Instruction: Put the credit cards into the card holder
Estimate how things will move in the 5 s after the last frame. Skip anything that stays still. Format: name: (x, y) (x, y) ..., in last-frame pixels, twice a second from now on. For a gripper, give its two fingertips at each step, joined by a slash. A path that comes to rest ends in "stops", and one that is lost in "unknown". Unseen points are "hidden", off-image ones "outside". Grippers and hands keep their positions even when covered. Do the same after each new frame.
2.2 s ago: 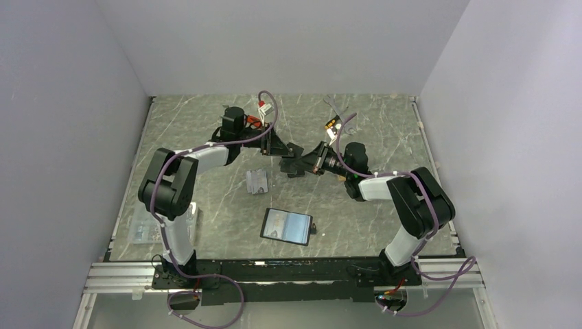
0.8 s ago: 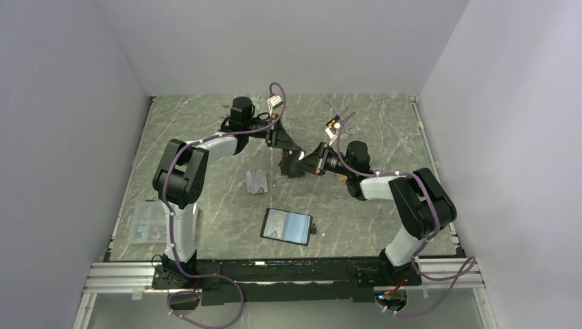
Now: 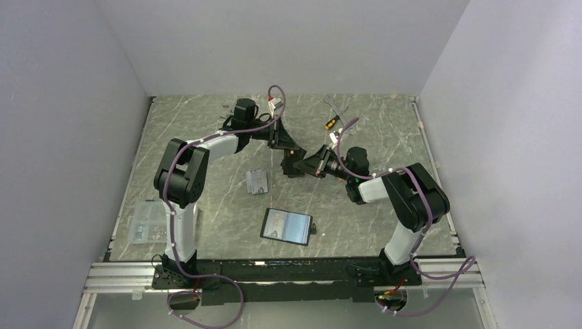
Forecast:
black credit card: (292, 159) (287, 148) (288, 152) (292, 155) (294, 155) stops
robot's left gripper: (298, 147)/(298, 147) (292, 137)/(292, 137) (293, 141)/(293, 141) (296, 146)/(296, 146) (298, 145)/(298, 145) (298, 148)/(298, 146) (290, 157)/(290, 156) (288, 168)/(288, 167) (281, 143)/(281, 143) (284, 147)/(284, 147) (287, 151)/(287, 151)
robot's right gripper: (293, 166)/(294, 166) (292, 179)/(292, 180) (299, 168)/(300, 170) (299, 162)/(301, 163) (296, 156)/(298, 158) (297, 157)/(297, 157) (301, 157)/(301, 157) (301, 154)/(301, 154) (298, 158)/(298, 158) stops

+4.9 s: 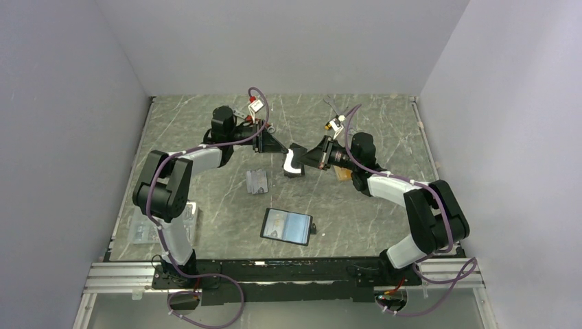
robot's left gripper: (287, 151)/(287, 151) (286, 153)/(286, 153) (283, 155)/(283, 155) (278, 160)/(278, 160) (264, 154)/(264, 154) (286, 171)/(287, 170) (287, 170)/(288, 169) (286, 172)/(287, 171) (286, 172)/(288, 170) (286, 169)/(286, 169) (283, 169)/(283, 169)

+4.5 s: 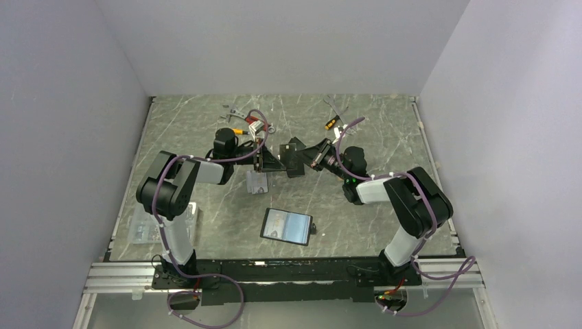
black credit card: (295, 150) (287, 155) (284, 158) (289, 158) (292, 160) (302, 199) (313, 236) (315, 243) stops
black credit card: (295, 167) (288, 173) (280, 176) (276, 176) (276, 176) (276, 176) hidden hidden hidden hidden hidden
black credit card: (296, 167) (297, 169) (302, 173) stops
robot's left gripper: (286, 169)/(286, 169) (283, 169)/(283, 169) (283, 172)/(283, 172) (287, 173)/(287, 173) (290, 174)/(290, 174) (283, 180)/(287, 182) (273, 206)/(276, 212) (270, 208)/(273, 216) stops
robot's right gripper: (293, 152)/(293, 152) (296, 158)/(297, 159) (299, 163)/(301, 166) (297, 160)/(301, 163) (295, 162)/(295, 162) (307, 194)/(307, 194) (316, 239)/(316, 239) stops

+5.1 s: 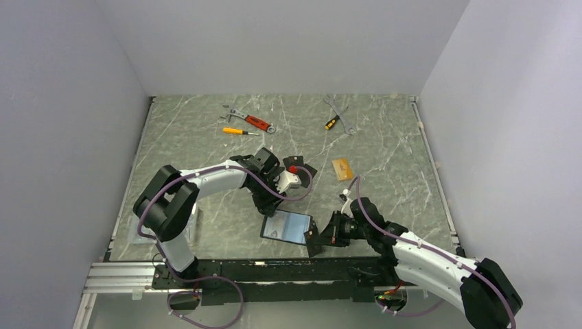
black credit card: (313, 243) (313, 243) (311, 242) (307, 237) (301, 232) (297, 227) (297, 222) (304, 217) (306, 214) (304, 215) (304, 218)
open black card holder with clear sleeves: (287, 226) (287, 226) (287, 226) (287, 226) (287, 226) (287, 226) (290, 226) (297, 226) stops
robot's left gripper: (270, 209)/(273, 216) (270, 209)/(273, 216) (270, 209)/(273, 216) (270, 209)/(272, 215) (263, 199)/(265, 207) (261, 214)/(258, 225) (271, 223)/(265, 233) (278, 229)/(276, 233) (280, 236)/(277, 244) (281, 229)/(277, 239) (278, 234)/(275, 239)
robot's right gripper: (315, 241)/(315, 241) (315, 241)/(315, 241) (313, 240)/(313, 240) (311, 238)/(311, 238) (296, 228)/(296, 228) (293, 226)/(293, 226) (295, 223)/(295, 223) (304, 213)/(304, 213) (310, 214)/(310, 214) (305, 216)/(305, 216) (305, 219)/(305, 219)

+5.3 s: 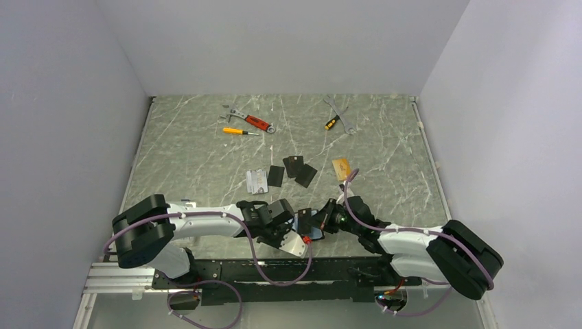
robot's right gripper: (306, 220)/(306, 220) (305, 221)/(305, 222) (304, 223)/(305, 223) (302, 225)/(302, 225) (303, 226)/(303, 226) (299, 226)/(299, 226) (298, 227)/(298, 227) (297, 226)/(303, 227) (294, 227)/(301, 228) (289, 227)/(294, 227) (288, 227)/(293, 228)

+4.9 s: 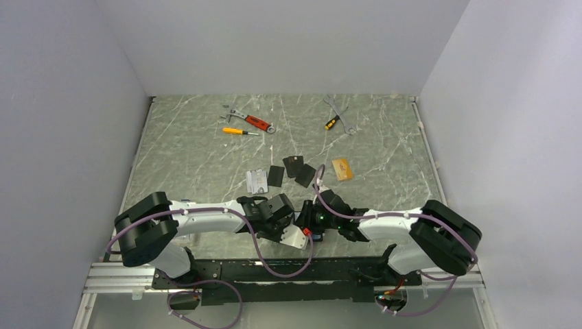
gold credit card: (342, 169) (342, 169) (342, 169) (342, 169) (342, 169) (341, 170) (337, 173) (330, 175) stops
robot's left gripper: (274, 231)/(274, 231) (271, 226)/(271, 226) (273, 190)/(273, 195) (273, 168)/(278, 193) (303, 150)/(311, 170) (313, 148)/(324, 165) (309, 154)/(320, 171) (310, 154)/(320, 172) (310, 155)/(319, 174) stops
robot's right gripper: (291, 228)/(295, 229) (292, 220)/(298, 221) (316, 208)/(322, 209) (320, 211)/(327, 213) (351, 168)/(360, 174) (348, 159)/(355, 164) (333, 168)/(339, 172) (335, 172)/(340, 176) (330, 179)/(335, 183) (332, 174)/(337, 178) (331, 174)/(336, 178)

